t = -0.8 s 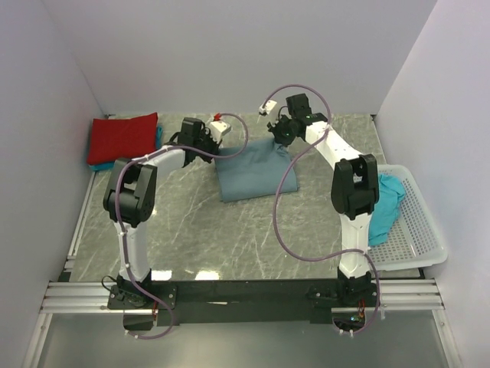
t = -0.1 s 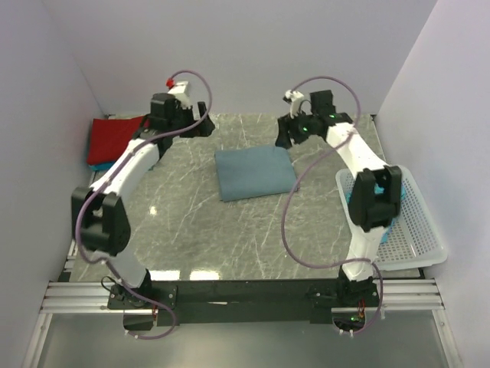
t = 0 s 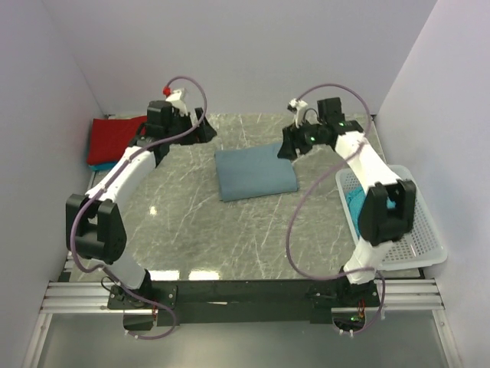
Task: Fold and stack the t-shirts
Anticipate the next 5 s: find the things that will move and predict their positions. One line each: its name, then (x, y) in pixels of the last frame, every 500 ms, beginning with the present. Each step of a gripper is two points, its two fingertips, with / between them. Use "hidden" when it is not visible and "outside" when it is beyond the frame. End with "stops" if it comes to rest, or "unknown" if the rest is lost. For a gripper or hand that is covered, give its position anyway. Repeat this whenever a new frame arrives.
grey-blue folded t-shirt: (256, 172) (256, 172) (256, 172) (233, 169) (209, 167) (187, 161) (172, 146) (157, 130) (143, 114) (137, 116) (132, 124)
robot's left gripper: (196, 136)/(216, 134) (206, 178)/(223, 169) (221, 172)/(233, 164) (234, 171)/(234, 171) (188, 163)/(188, 163) (161, 147)/(161, 147) (146, 117)/(146, 117) (140, 103)/(140, 103) (131, 93)/(131, 93) (125, 92)/(125, 92) (118, 97)/(118, 97)
robot's right gripper: (277, 156)/(287, 148) (291, 180)/(298, 172) (290, 182)/(296, 173) (293, 182)/(298, 174) (296, 182)/(301, 174) (296, 183)/(300, 175) stops

